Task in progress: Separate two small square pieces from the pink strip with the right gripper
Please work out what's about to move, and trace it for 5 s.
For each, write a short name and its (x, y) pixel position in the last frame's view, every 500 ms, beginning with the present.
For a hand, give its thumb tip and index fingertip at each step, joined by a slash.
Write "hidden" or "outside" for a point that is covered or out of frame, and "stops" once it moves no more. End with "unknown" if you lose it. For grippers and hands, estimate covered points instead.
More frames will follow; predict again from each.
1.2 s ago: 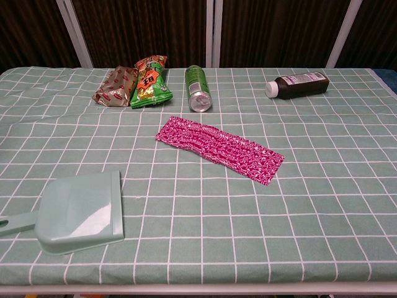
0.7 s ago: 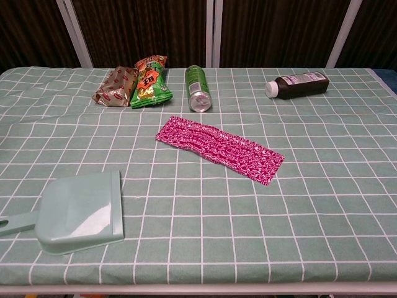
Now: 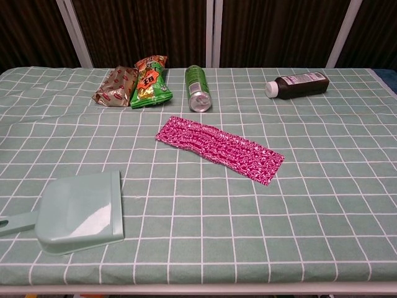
pink patterned square piece: (265, 166) (265, 166) (265, 166) (265, 166) (265, 166) (275, 162) (304, 159) (322, 158) stops
pink patterned square piece: (256, 162) (256, 162) (256, 162) (256, 162) (256, 161) (256, 160) (256, 160) (256, 160) (256, 160) (254, 161) (252, 170)
right robot hand: outside (362, 164)/(321, 143) (320, 172)/(285, 159) (307, 170)/(274, 159) (302, 172)/(271, 163) (312, 171)/(280, 161) (341, 168)/(309, 157) (342, 159)/(309, 148) (309, 155)/(276, 143) (293, 165)/(262, 155) (292, 175)/(259, 164)

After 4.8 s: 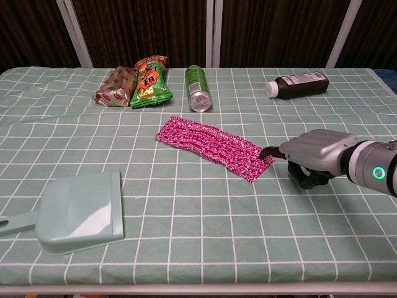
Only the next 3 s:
pink patterned square piece: (252, 163) (251, 180) (241, 198) (226, 208) (213, 209) stops
right robot hand: (292, 168)/(260, 158) (292, 185)/(258, 174) (286, 200)/(250, 190) (272, 209)/(236, 200) (257, 206)/(224, 201) (289, 134)/(253, 127) outside

